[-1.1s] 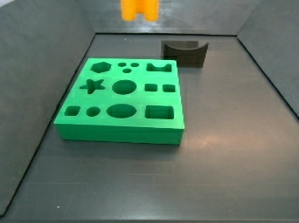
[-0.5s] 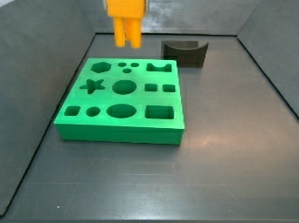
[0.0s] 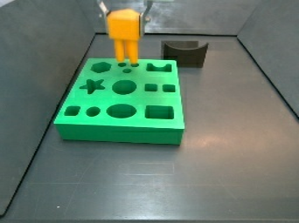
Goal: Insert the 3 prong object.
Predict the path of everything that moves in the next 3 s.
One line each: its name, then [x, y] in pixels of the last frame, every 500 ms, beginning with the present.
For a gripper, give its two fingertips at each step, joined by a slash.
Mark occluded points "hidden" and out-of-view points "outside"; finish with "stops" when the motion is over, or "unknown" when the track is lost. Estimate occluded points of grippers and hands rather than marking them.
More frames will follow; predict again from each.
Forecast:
orange three-prong peg: [125, 34] [123, 37] [121, 41] [121, 45] [121, 47] [121, 49] [121, 50]
robot gripper: [107, 33]/[142, 36] [109, 35]/[136, 41] [111, 37]/[131, 46] [112, 40]/[128, 50] [113, 43]/[128, 53] [113, 47]/[128, 57] [114, 49]/[128, 59]

